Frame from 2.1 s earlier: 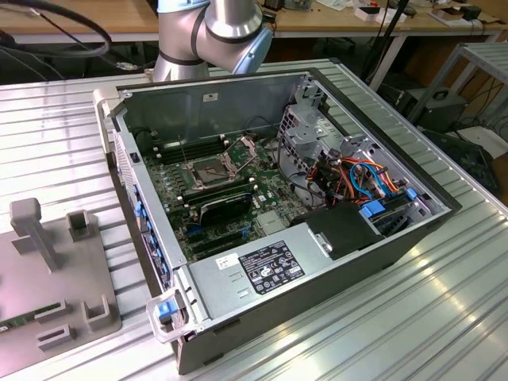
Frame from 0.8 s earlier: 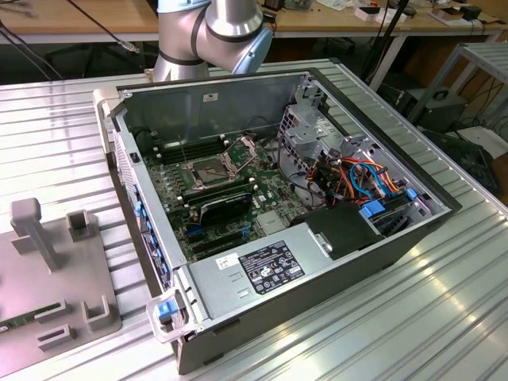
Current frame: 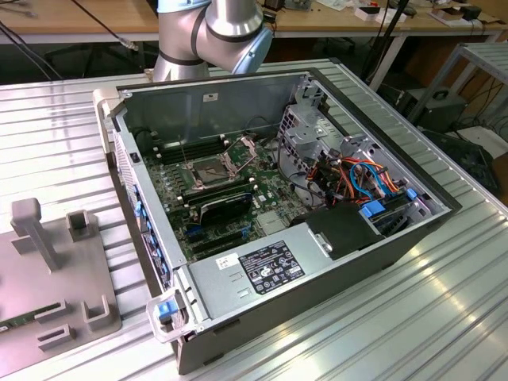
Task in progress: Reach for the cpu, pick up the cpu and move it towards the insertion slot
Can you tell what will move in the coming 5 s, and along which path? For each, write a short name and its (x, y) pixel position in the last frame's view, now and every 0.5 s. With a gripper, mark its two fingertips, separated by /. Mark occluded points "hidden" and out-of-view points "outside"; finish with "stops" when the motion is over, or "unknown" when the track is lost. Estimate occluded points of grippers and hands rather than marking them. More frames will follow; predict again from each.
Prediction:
square silver CPU chip: hidden hidden hidden hidden hidden hidden (0, 171) (5, 168) (13, 163) (21, 158) (41, 154)
black two-finger gripper: outside outside outside outside outside outside (0, 183)/(18, 174) (0, 181)/(27, 172) (0, 178)/(41, 168) (0, 174)/(55, 165) (17, 169)/(74, 160)

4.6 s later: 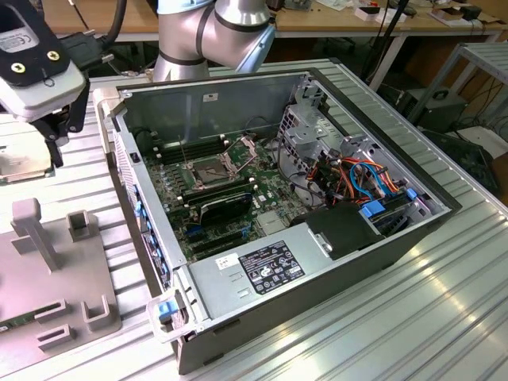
square silver CPU chip: (23, 157) (45, 153) (67, 148) (93, 142) (134, 132) (158, 125) (178, 117) (195, 100) (203, 90) (205, 87) (207, 83)
black two-finger gripper: (0, 174)/(58, 164) (21, 168)/(78, 158) (43, 162)/(97, 152) (68, 156)/(120, 145) (111, 144)/(158, 135) (137, 137)/(181, 128) (158, 129)/(199, 120) (176, 111)/(214, 104) (185, 101)/(221, 94) (187, 96)/(222, 90) (189, 92)/(224, 86)

